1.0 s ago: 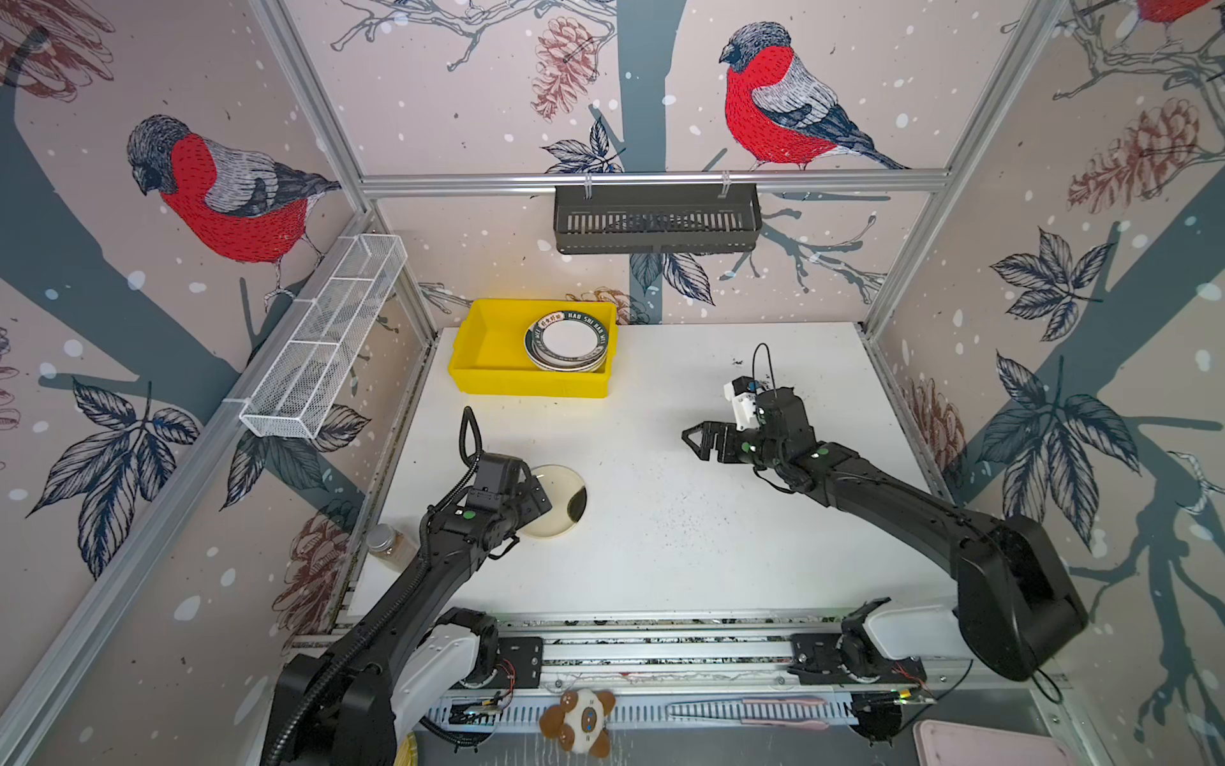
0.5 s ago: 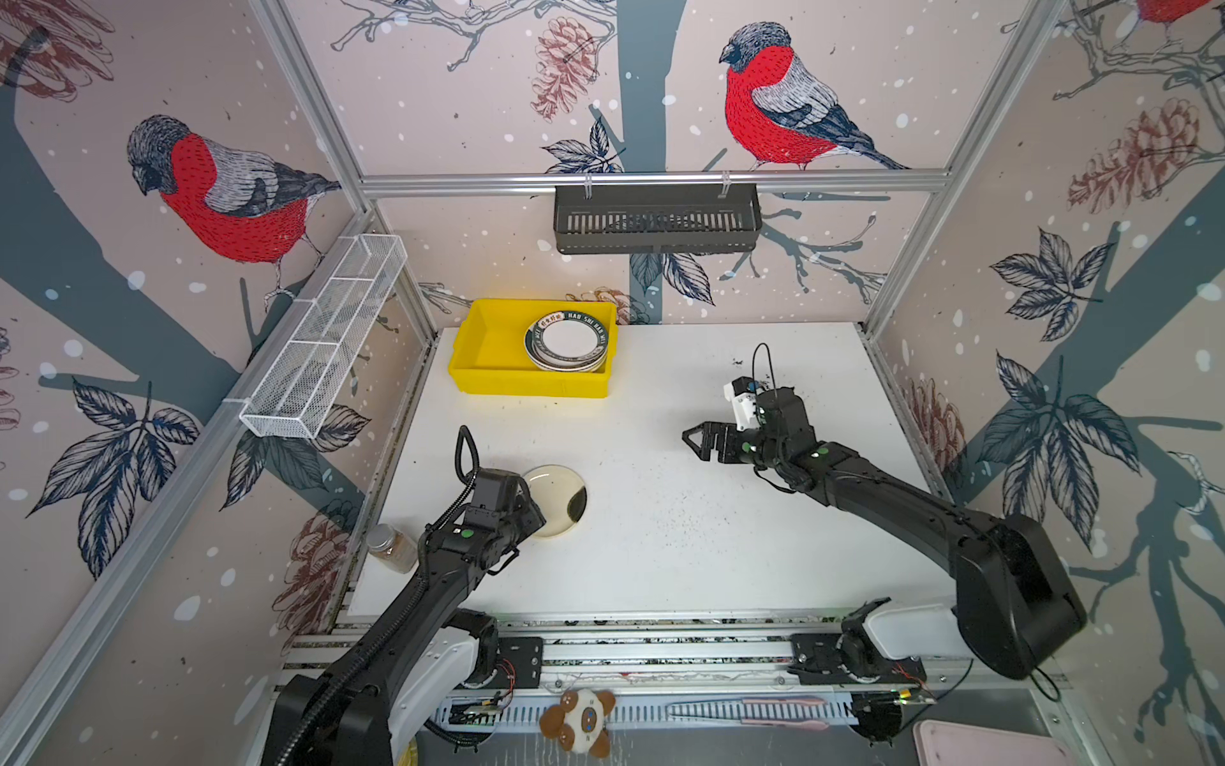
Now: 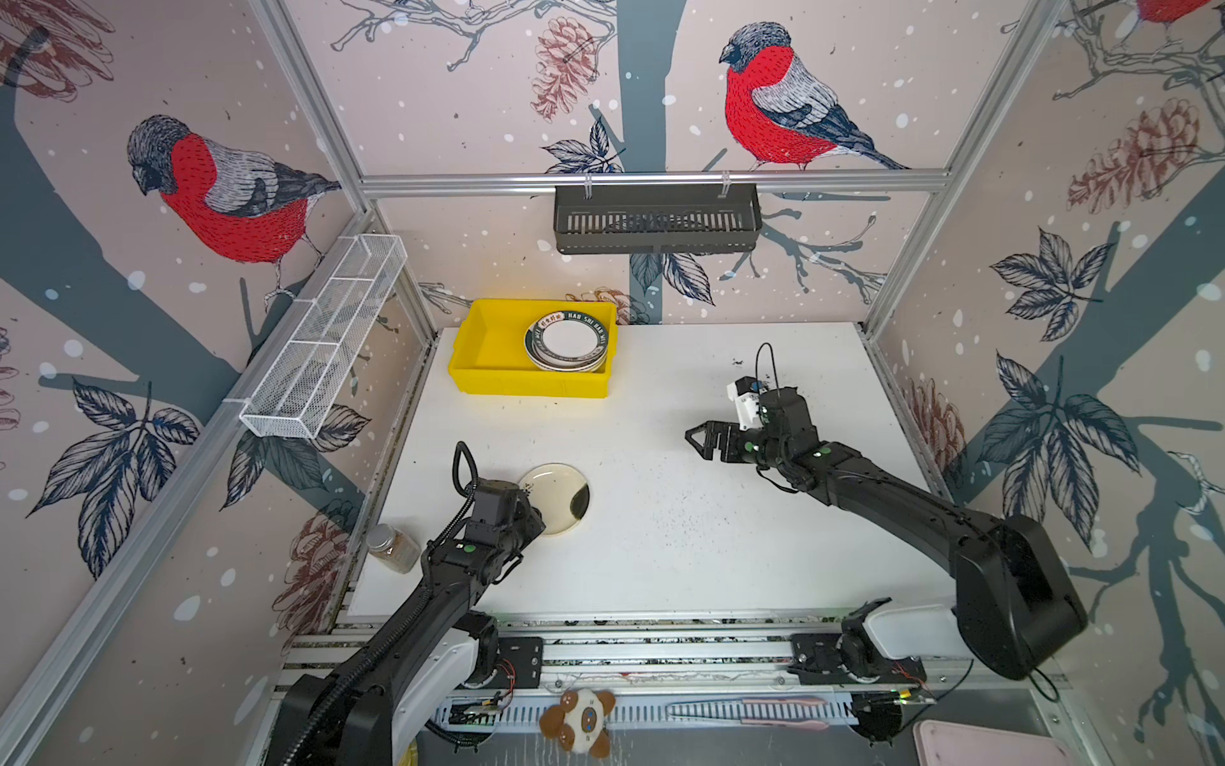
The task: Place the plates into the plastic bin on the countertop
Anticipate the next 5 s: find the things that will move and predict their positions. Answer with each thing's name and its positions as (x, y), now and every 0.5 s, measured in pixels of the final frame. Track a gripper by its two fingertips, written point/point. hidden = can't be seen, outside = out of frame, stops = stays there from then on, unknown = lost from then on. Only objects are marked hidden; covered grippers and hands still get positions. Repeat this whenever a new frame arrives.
cream plate with dark patch: (553, 498) (559, 492) (561, 492) (564, 475) (568, 433) (571, 391) (568, 356) (564, 329) stops
robot's left gripper: (522, 528)/(538, 513) (531, 522)/(539, 514) (531, 520)/(535, 515) (532, 510)/(534, 509) (536, 498)/(538, 496) (548, 427)/(549, 426) (530, 347)/(532, 346) (539, 328)/(540, 327) (543, 331)/(548, 328) (534, 331)/(559, 321) (500, 372)/(539, 359)
robot's right gripper: (688, 433)/(719, 436) (689, 432)/(719, 435) (691, 431)/(719, 435) (690, 430)/(717, 435) (687, 433)/(714, 438) (693, 423)/(717, 428) (715, 410)/(739, 416) (728, 414)/(753, 422) (741, 414)/(767, 424) (752, 410)/(782, 422) (765, 404)/(798, 418)

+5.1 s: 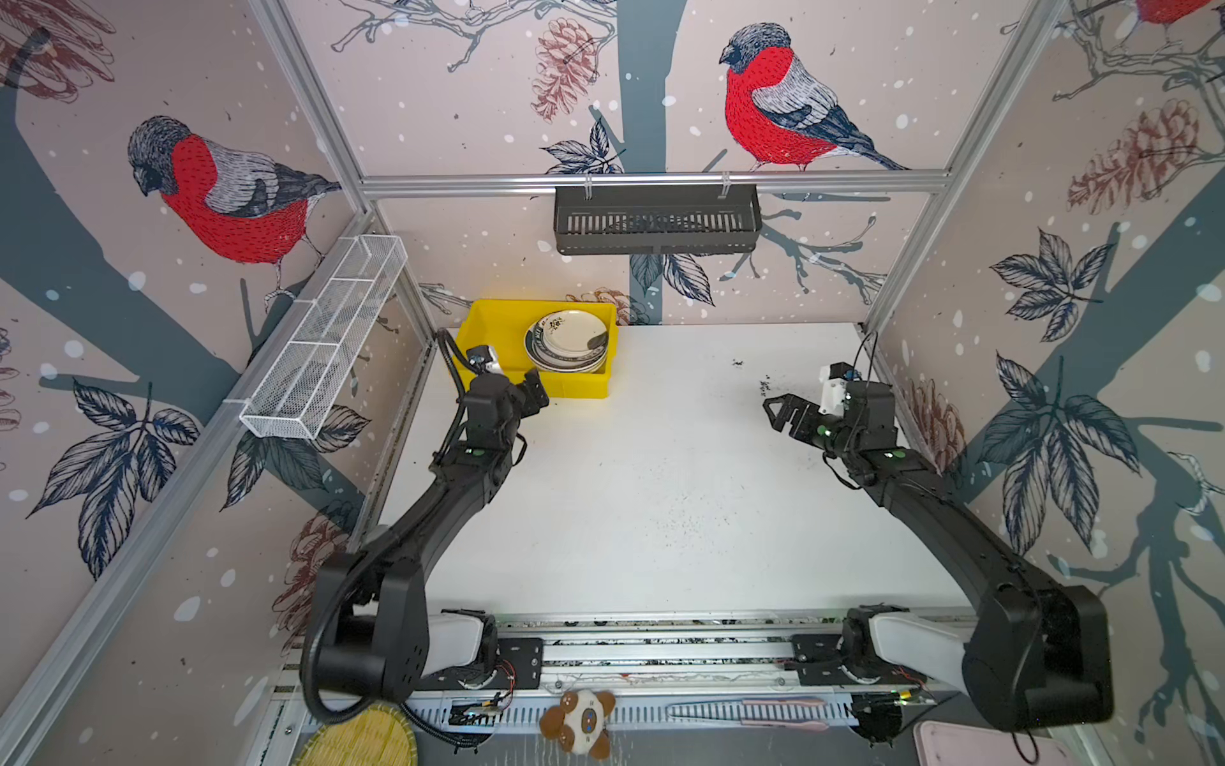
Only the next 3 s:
robot's left gripper: (494, 383)/(535, 370) (472, 443)/(519, 434) (455, 449)/(502, 437) (468, 438)/(514, 432) stops
robot's right gripper: (766, 402)/(799, 416) (788, 400)/(823, 416) (833, 429)/(874, 452) (857, 428)/(900, 456) (817, 407)/(862, 421) (811, 423)/(856, 433) (815, 421)/(861, 431)

